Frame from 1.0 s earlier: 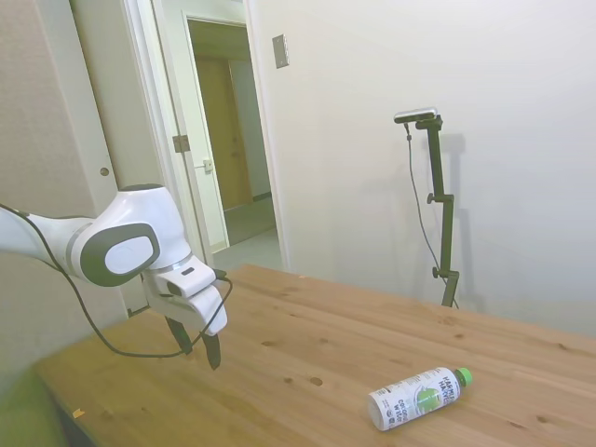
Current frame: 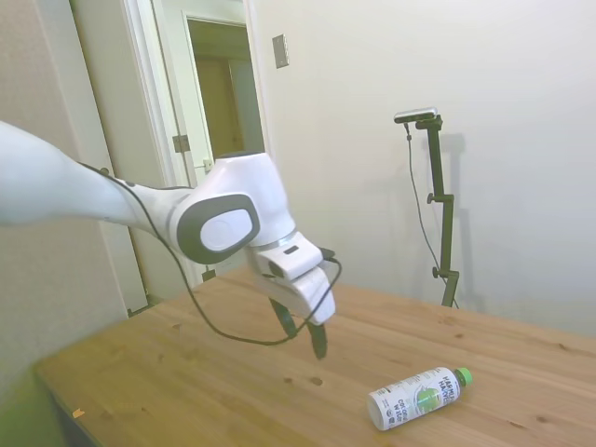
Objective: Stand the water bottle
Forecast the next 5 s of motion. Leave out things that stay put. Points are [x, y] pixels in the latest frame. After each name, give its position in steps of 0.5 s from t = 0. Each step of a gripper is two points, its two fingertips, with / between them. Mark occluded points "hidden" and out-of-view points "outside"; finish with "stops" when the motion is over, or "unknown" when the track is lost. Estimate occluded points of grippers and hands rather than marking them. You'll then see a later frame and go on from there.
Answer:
white bottle with green cap: [417, 398] [417, 398] [417, 398] [417, 398] [417, 398] [416, 397] [415, 397] [398, 366] [371, 319] [358, 298] [353, 292]
gripper: [327, 355]/[301, 336] [385, 356]/[355, 336] [456, 362]/[423, 342] [478, 383]/[446, 362] [480, 395]/[448, 373] [479, 397]/[452, 377] [472, 395]/[454, 381] [454, 374]/[447, 367] [407, 279]/[402, 273] [383, 263]/[379, 258] [368, 256]/[365, 252]

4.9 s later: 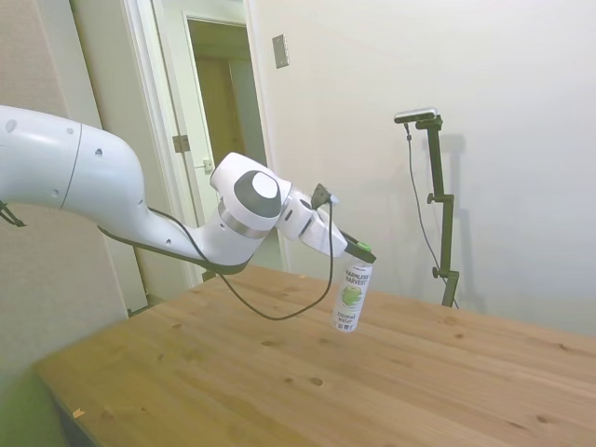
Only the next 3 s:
white bottle with green cap: [353, 291] [356, 294] [359, 302] stops
gripper: [370, 257]/[367, 253] [367, 261]/[365, 257] [369, 270]/[367, 266] [370, 272]/[368, 268] [366, 273]/[361, 262] [340, 265]/[329, 253] [287, 293]/[269, 282]

